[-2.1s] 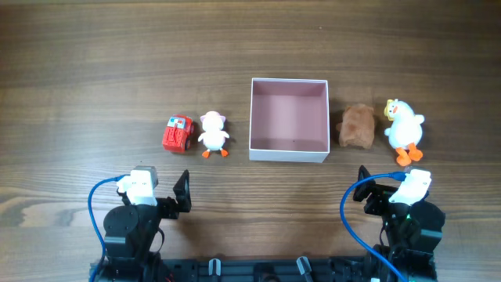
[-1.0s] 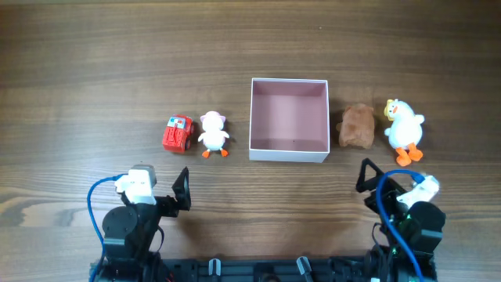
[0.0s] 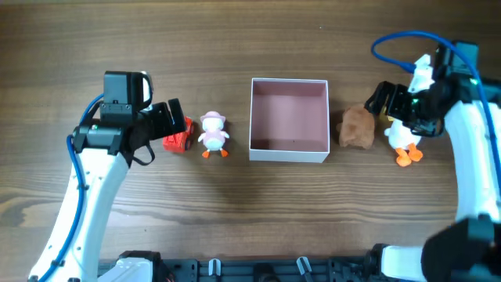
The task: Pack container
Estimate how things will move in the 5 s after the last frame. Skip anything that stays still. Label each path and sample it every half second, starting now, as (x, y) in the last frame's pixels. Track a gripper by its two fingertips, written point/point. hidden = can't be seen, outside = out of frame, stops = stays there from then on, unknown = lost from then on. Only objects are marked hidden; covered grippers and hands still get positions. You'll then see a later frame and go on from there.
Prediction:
brown plush animal: (357, 126) (357, 126) (350, 96) (272, 104) (268, 110) (268, 110) (268, 110) (268, 110) (273, 110) stops
white plush duck: (405, 131) (405, 131) (405, 131) (405, 131) (405, 131) (403, 128) (394, 114) (306, 110) (304, 116) stops
robot's left gripper: (142, 123)/(181, 114) (142, 127)/(181, 118) (142, 127)/(181, 118) (142, 127)/(181, 118) (142, 127)/(181, 118) (142, 127)/(181, 118) (142, 127)/(181, 118) (142, 127)/(181, 118) (142, 127)/(181, 118) (151, 127)/(188, 116) (155, 125)/(187, 123)
robot's right gripper: (367, 106)/(402, 120) (344, 124)/(372, 133) (350, 98)/(354, 99) (267, 108)/(273, 108) (298, 81)/(337, 85) (398, 112)/(431, 135) (395, 118)/(397, 120) (308, 110)/(312, 111) (293, 91)/(326, 95) (413, 104)/(442, 135) (400, 114)/(427, 143)

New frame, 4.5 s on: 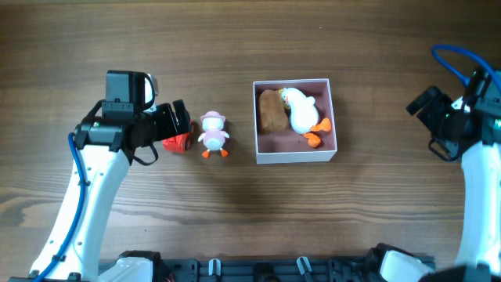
red toy truck: (179, 133) (179, 133) (192, 126) (226, 108) (260, 89) (287, 137) (276, 143) stops
small duck with pink hat: (213, 134) (213, 134) (213, 134) (213, 134) (213, 134) (213, 134) hidden (213, 134) (213, 135) (261, 107) hidden
robot's left gripper: (151, 127)/(188, 116) (155, 125)/(187, 123) (168, 143)/(194, 144) (170, 143)/(190, 145) (243, 93)/(263, 109) (273, 123)/(285, 150) (259, 101)/(285, 133) (181, 114)/(217, 114) (213, 132)/(219, 131) (271, 95)/(271, 95) (312, 122)/(316, 133)
robot's right gripper: (413, 104)/(442, 135) (400, 114)/(427, 143) (405, 102)/(431, 131) stops

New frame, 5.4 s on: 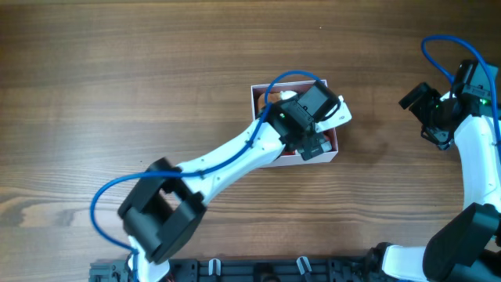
robot's left gripper: (308, 105)/(323, 141) (196, 95)/(238, 111) (93, 117)/(132, 96) (93, 118)/(131, 96) (93, 118)/(131, 96) (93, 118)/(132, 96) (93, 118)/(132, 96) (93, 118)/(132, 96) (98, 114)/(139, 93) (91, 144)/(135, 125) (131, 170)/(166, 160)
robot's right gripper: (405, 101)/(432, 130) (405, 101)/(432, 130) (405, 101)/(432, 130) (404, 87)/(434, 115) (423, 105)/(469, 124) (383, 150)/(425, 161) (365, 162)/(402, 170) stops

